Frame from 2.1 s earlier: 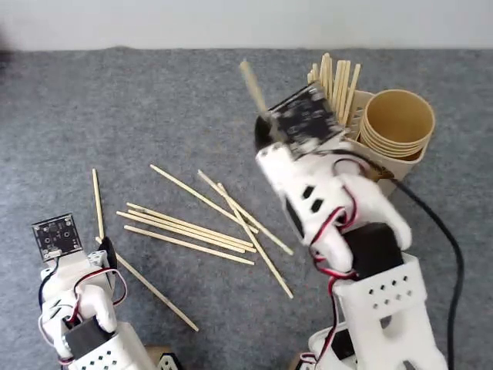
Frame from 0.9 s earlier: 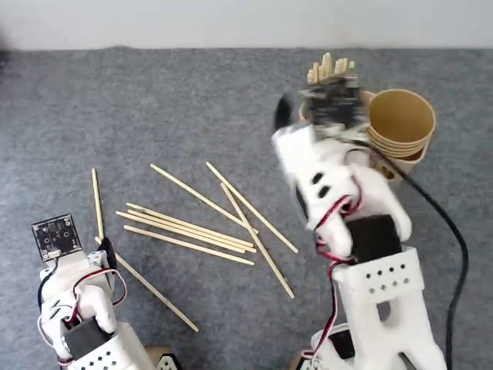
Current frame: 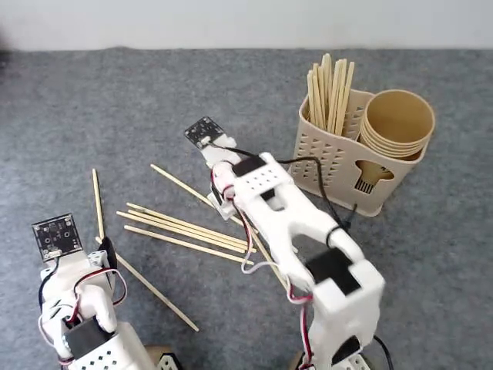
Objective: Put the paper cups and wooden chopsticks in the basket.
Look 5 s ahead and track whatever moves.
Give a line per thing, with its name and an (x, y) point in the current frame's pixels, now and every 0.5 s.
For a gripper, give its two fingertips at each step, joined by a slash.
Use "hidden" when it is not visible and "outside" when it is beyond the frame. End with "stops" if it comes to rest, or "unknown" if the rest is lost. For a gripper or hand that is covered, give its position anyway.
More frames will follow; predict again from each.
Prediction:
wooden chopstick: (257, 240) (262, 237) (265, 229) (269, 188) (311, 107) (336, 93) (316, 130) stops
wooden chopstick: (252, 207) (253, 206) (253, 204) (253, 203) (253, 203) (253, 203) (253, 203) (253, 203) hidden hidden (245, 199)
right gripper: (230, 210)/(251, 197) (233, 202)/(247, 193) (237, 191)/(245, 186) (246, 151)/(255, 146) (293, 48)/(307, 45) (343, 9)/(369, 5) (305, 42)/(351, 32) (232, 139)/(268, 124) (221, 185)/(249, 171) (225, 186)/(242, 177) (227, 174)/(236, 169)

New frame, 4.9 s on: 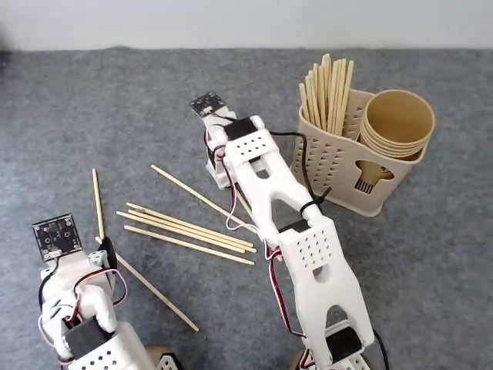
wooden chopstick: (246, 207) (241, 167) (267, 105) (319, 65) (338, 58) (334, 66) (330, 116) stops
right gripper: (228, 181)/(236, 177) (225, 145)/(233, 140) (241, 75)/(252, 70) (299, 18)/(311, 16) (329, 14)/(340, 14) (329, 37)/(339, 36) (322, 55)/(356, 52) (251, 80)/(287, 71) (179, 190)/(203, 171) (180, 240)/(199, 217) (181, 238)/(194, 220)

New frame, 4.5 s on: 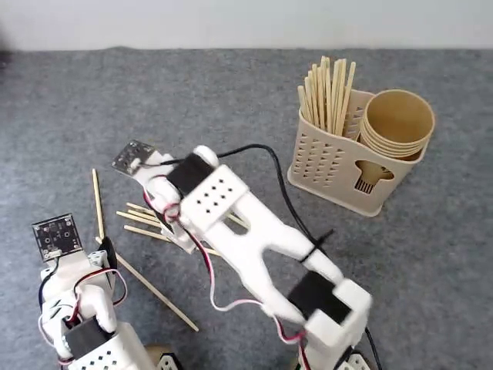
wooden chopstick: (190, 224) (190, 224) (190, 224) (192, 224) (194, 223) (196, 222) (216, 216) (231, 208) (241, 233) (251, 241) (254, 240)
wooden chopstick: (193, 230) (193, 230) (193, 229) (193, 227) (194, 226) (195, 225) (194, 235) (178, 253) stops
wooden chopstick: (180, 232) (181, 231) (182, 229) (179, 225) (174, 218) (169, 211) (180, 197) (211, 192) (229, 230) (230, 259) (226, 267)
right gripper: (180, 240)/(199, 217) (181, 238)/(194, 220) (182, 235)/(189, 223) (182, 231)/(186, 221) (180, 227)/(185, 217) (179, 223)/(184, 214) (194, 211)/(201, 203) (220, 205)/(227, 197) (232, 238)/(239, 229) (232, 255)/(246, 239) (219, 245)/(237, 224)

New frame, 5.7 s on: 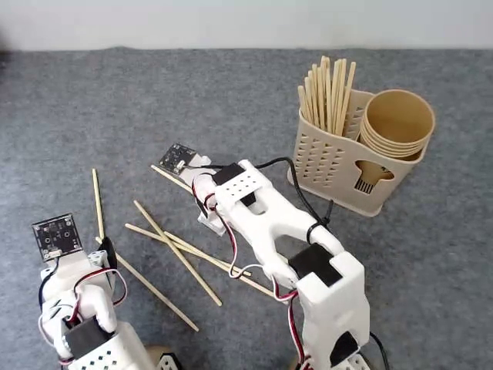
wooden chopstick: (204, 199) (196, 193) (179, 158) (250, 100) (320, 35) (328, 57) (332, 83) (330, 109) (329, 114) stops
wooden chopstick: (251, 237) (261, 233) (254, 204) (294, 143) (330, 73) (328, 105) (321, 121) (316, 125) stops
right gripper: (216, 224)/(227, 210) (217, 213)/(224, 203) (213, 186)/(220, 178) (240, 100)/(250, 92) (303, 0)/(314, 0) (320, 54)/(331, 53) (325, 91)/(349, 87) (291, 115)/(327, 106) (228, 190)/(260, 172) (200, 259)/(219, 237) (198, 263)/(211, 245)

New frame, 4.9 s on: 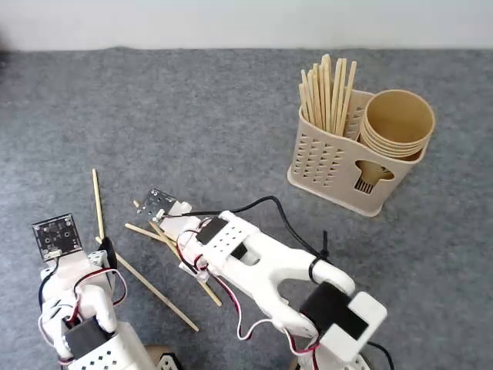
wooden chopstick: (178, 253) (176, 257) (166, 267) stops
wooden chopstick: (226, 267) (226, 264) (233, 226) (279, 160) (329, 99) (339, 98) (350, 121) stops
wooden chopstick: (188, 249) (193, 252) (195, 199) (251, 125) (316, 61) (333, 76) (333, 117) stops
left gripper: (92, 253)/(106, 237) (92, 253)/(106, 237) (92, 253)/(106, 237) (92, 253)/(106, 237) (92, 253)/(106, 237) (92, 253)/(106, 237) (92, 253)/(106, 237) (90, 251)/(106, 236) (89, 245)/(114, 235) (87, 239)/(121, 234) (86, 231)/(125, 230)
right gripper: (197, 264)/(213, 244) (202, 260)/(206, 252) (213, 217)/(220, 209) (256, 127)/(265, 121) (305, 46)/(317, 42) (327, 64)/(344, 61) (323, 96)/(357, 91) (316, 172)/(333, 169) (310, 191)/(325, 189) (305, 209)/(317, 209) (300, 225)/(311, 225)

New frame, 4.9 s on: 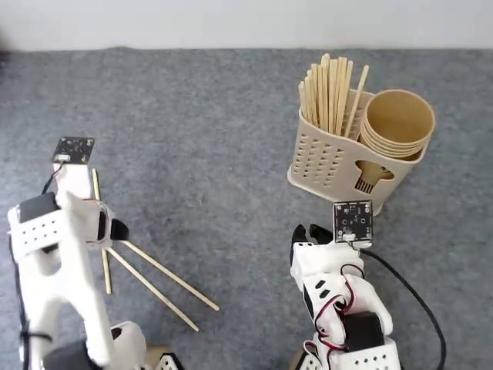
wooden chopstick: (101, 231) (101, 231) (99, 230) (91, 220) (98, 193) (150, 120) (199, 79) (243, 87) (286, 95) (312, 112) (313, 134)
left gripper: (86, 234)/(127, 234) (83, 219)/(116, 218) (89, 212)/(103, 211) (92, 201)/(101, 201) (98, 171)/(109, 172) (142, 92)/(153, 91) (187, 46)/(199, 44) (233, 49)/(248, 49) (280, 51)/(298, 54) (295, 45)/(322, 48) (270, 29)/(311, 31)

